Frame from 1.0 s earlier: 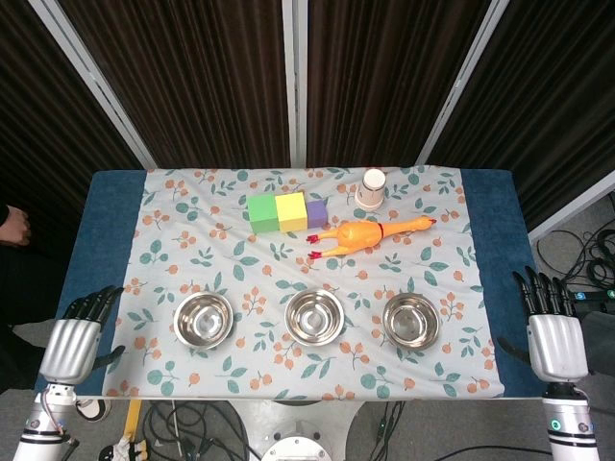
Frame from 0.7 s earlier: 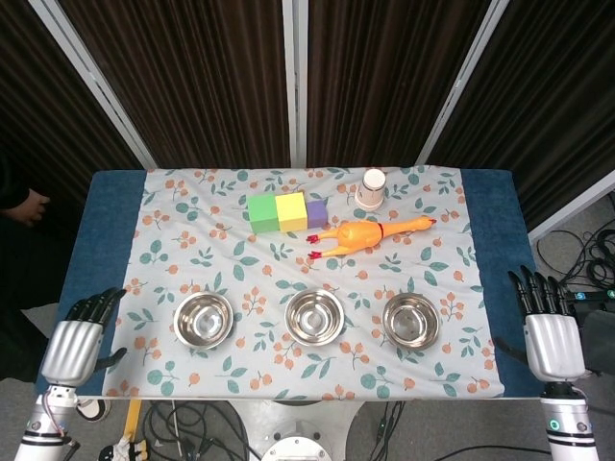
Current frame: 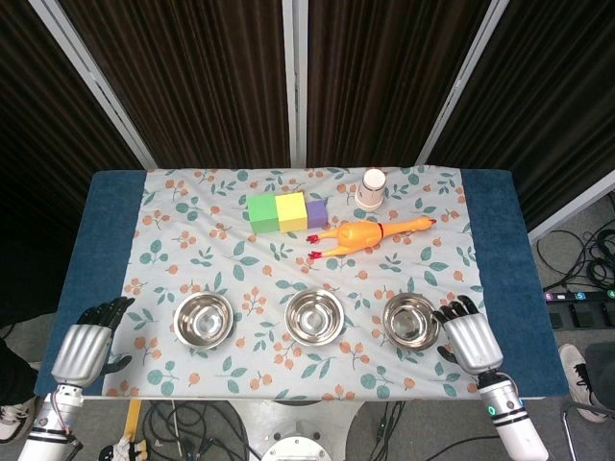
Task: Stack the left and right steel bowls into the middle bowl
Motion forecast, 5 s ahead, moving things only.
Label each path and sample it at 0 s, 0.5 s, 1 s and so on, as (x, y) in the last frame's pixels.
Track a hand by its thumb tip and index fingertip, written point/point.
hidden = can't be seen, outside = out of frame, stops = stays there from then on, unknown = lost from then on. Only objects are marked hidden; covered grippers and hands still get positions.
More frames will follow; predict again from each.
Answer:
steel bowl: (411, 321) (411, 321) (411, 321) (408, 321) (397, 314) (343, 300) (318, 308) (314, 316) stops
left robot hand: (131, 357)/(134, 299) (132, 352)/(135, 293) (129, 352)/(130, 293) (131, 353)/(132, 294) (129, 352)/(130, 293) (124, 352)/(122, 292) (126, 352)/(125, 292) (130, 353)/(132, 294) (158, 367)/(174, 317) (181, 364)/(205, 327) (194, 353)/(216, 327)
right robot hand: (438, 348)/(432, 313) (421, 352)/(411, 320) (408, 352)/(399, 322) (406, 351)/(395, 322) (392, 343)/(382, 315) (339, 328)/(329, 305) (324, 329)/(314, 303) (339, 322)/(324, 293) (370, 312)/(350, 266) (391, 303)/(371, 253) (401, 301)/(384, 250)

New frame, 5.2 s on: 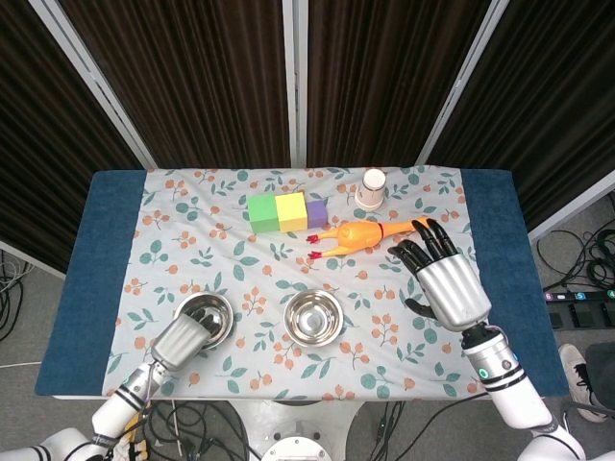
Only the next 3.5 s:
steel bowl: (204, 320) (211, 320) (216, 322) (235, 318) (275, 316) (310, 318) stops
left robot hand: (199, 349)/(219, 327) (205, 350)/(223, 328) (210, 351)/(226, 331) (228, 347)/(246, 327) (266, 346)/(285, 326) (299, 346)/(319, 325) (287, 327)/(306, 304) (190, 314)/(202, 281)
right robot hand: (405, 301)/(388, 250) (409, 299)/(392, 248) (412, 299)/(396, 247) (416, 296)/(402, 243) (424, 291)/(414, 237) (435, 288)/(429, 231) (437, 288)/(430, 232) (441, 307)/(432, 255)

